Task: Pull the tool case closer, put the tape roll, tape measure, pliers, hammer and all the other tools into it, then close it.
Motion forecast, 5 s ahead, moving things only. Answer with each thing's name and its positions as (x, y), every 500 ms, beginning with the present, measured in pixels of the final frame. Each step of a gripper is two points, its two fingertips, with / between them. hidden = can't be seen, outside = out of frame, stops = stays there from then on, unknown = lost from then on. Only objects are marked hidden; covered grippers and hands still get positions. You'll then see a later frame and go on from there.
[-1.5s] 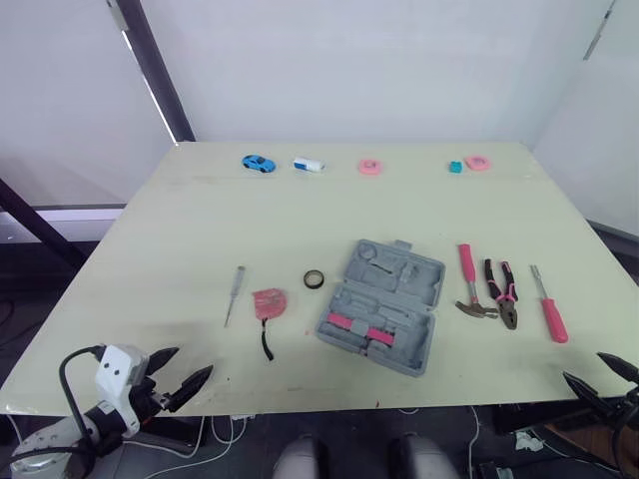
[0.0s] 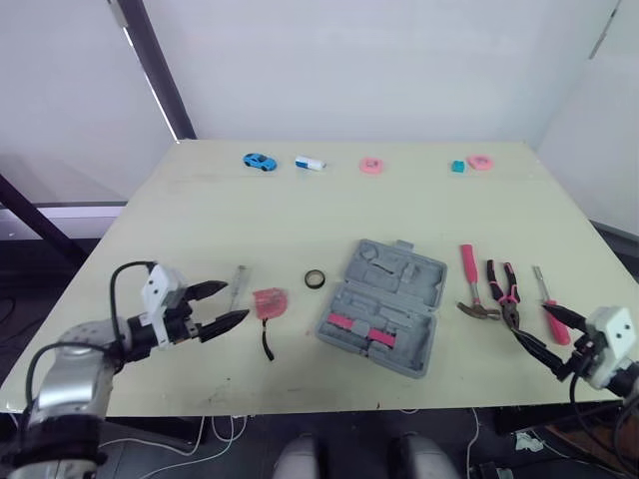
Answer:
grey tool case: (381, 306) (381, 306) (381, 306) (381, 306) (381, 306) (378, 303) (375, 301) (374, 302) (373, 307) (373, 313) (374, 318)
left gripper: (229, 283)/(250, 310) (264, 277)/(278, 296) (300, 271)/(307, 281) (329, 267)/(330, 270) (332, 272)/(332, 275) (334, 277)/(334, 280) (333, 278)/(333, 281) (338, 280)/(337, 282) (336, 287)/(335, 289) (335, 295)/(334, 297) (334, 301)/(333, 303)
right gripper: (541, 304)/(511, 329) (506, 307)/(486, 324) (470, 310)/(461, 319) (440, 312)/(439, 315) (432, 311)/(432, 313) (424, 305)/(424, 307) (420, 302)/(420, 304) (419, 302)/(419, 304) (419, 305)/(419, 307) (419, 310)/(419, 312) (420, 314)/(420, 316)

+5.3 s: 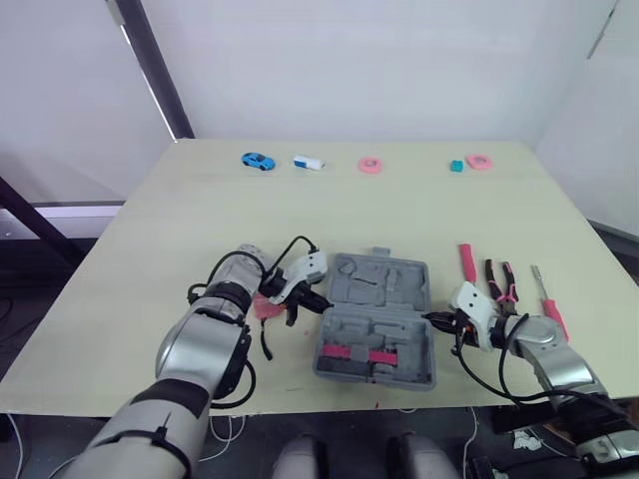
grey tool case: (375, 320) (378, 326) (380, 331) (381, 336) (375, 337) (373, 339) (375, 344) (376, 352) (376, 359) (374, 362) (373, 365)
left gripper: (334, 304)/(333, 306) (336, 308)/(335, 310) (336, 315)/(335, 317) (335, 322)/(334, 324) (329, 323)/(328, 325) (325, 328)/(324, 330) (326, 334)/(325, 336) (327, 340)/(326, 342) (327, 346)/(326, 348) (325, 349)/(324, 351) (324, 352)/(323, 354)
right gripper: (420, 315)/(420, 317) (424, 322)/(424, 324) (425, 325)/(425, 328) (425, 329)/(425, 331) (420, 328)/(420, 330) (416, 327)/(416, 329) (418, 331)/(418, 333) (420, 338)/(420, 340) (421, 346)/(421, 348) (421, 349)/(421, 351) (420, 353)/(420, 355)

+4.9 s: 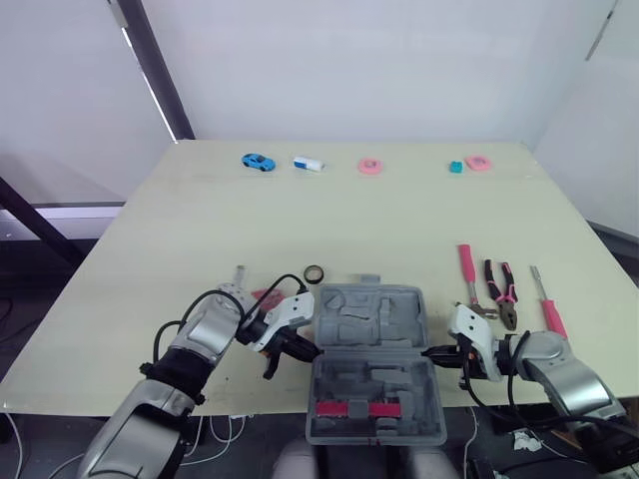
left gripper: (324, 351)/(323, 353) (324, 353)/(323, 355) (324, 355)/(323, 357) (325, 357)/(324, 359) (325, 357)/(324, 359) (324, 357)/(323, 359) (325, 354)/(324, 356) (325, 352)/(324, 354) (319, 353)/(318, 355) (282, 341)/(282, 344) (217, 328)/(231, 335)
right gripper: (420, 352)/(420, 354) (420, 355)/(420, 357) (421, 356)/(421, 358) (422, 355)/(422, 357) (425, 354)/(425, 357) (426, 351)/(426, 354) (424, 348)/(424, 351) (425, 346)/(425, 349) (434, 343)/(434, 346) (474, 338)/(474, 341) (537, 335)/(526, 342)

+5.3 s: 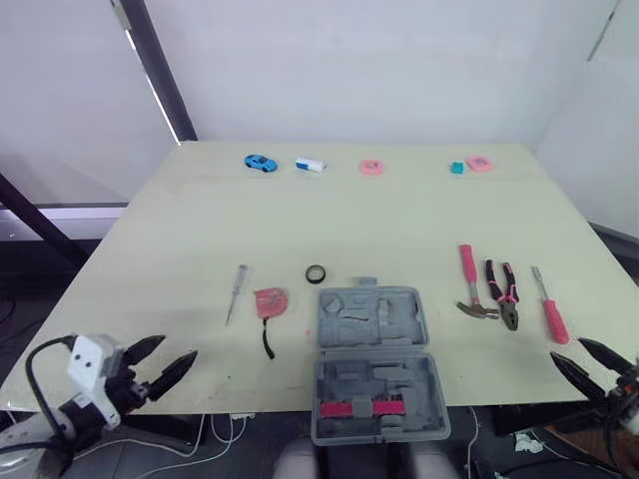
black tape roll: (315, 274) (315, 274) (315, 274) (319, 273) (319, 273) hidden hidden hidden hidden hidden (325, 267)
left gripper: (166, 336)/(198, 350) (169, 329)/(203, 350) (215, 286)/(235, 322) (272, 270)/(264, 314) (299, 258)/(295, 295) (318, 262)/(304, 303) (321, 262)/(306, 298) (323, 262)/(309, 293) (323, 263)/(311, 288) (321, 270)/(316, 282) (325, 271)/(323, 278)
right gripper: (577, 338)/(550, 351) (598, 339)/(564, 356) (537, 295)/(516, 327) (481, 275)/(468, 318) (462, 270)/(453, 313) (464, 279)/(453, 320) (467, 280)/(455, 320) (469, 280)/(457, 320) (471, 282)/(459, 324) (468, 285)/(458, 330) (468, 284)/(458, 329)

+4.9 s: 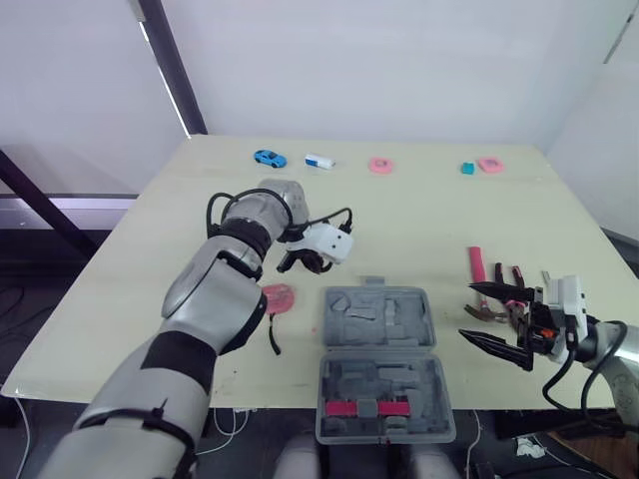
black tape roll: (321, 262) (337, 284) (336, 296) (335, 297) stops
left gripper: (321, 266)/(318, 273) (337, 289)/(335, 296) (336, 302)/(334, 309) (335, 303)/(332, 311) (333, 304)/(330, 312) (339, 298)/(330, 321) (344, 288)/(332, 320) (342, 278)/(337, 303) (341, 277)/(342, 292) (345, 283)/(347, 294) (348, 290)/(349, 301)

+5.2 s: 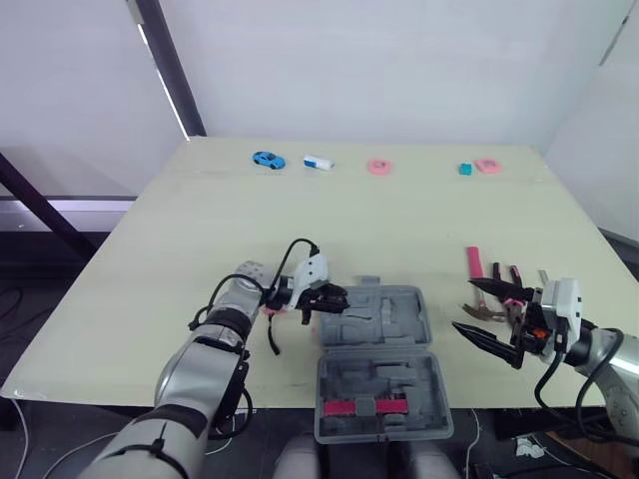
pink tape measure: (276, 300) (276, 300) (276, 300) (275, 303) (275, 303) (275, 303) (275, 303) (275, 303) (272, 311) (270, 335) (269, 359)
left gripper: (348, 292)/(349, 305) (312, 276)/(315, 287) (275, 259)/(281, 269) (168, 320)/(201, 340) (190, 318)/(222, 339) (212, 316)/(243, 338) (236, 323)/(273, 333) (259, 319)/(280, 322) (262, 341)/(268, 341) (258, 375)/(271, 382) (255, 408)/(273, 424)
right gripper: (467, 280)/(451, 322) (493, 280)/(473, 316) (518, 280)/(494, 310) (599, 328)/(564, 348) (571, 319)/(541, 345) (543, 309)/(518, 342) (479, 274)/(469, 324) (462, 284)/(461, 340) (459, 285)/(456, 339) (452, 289)/(451, 345) (445, 292)/(445, 350)

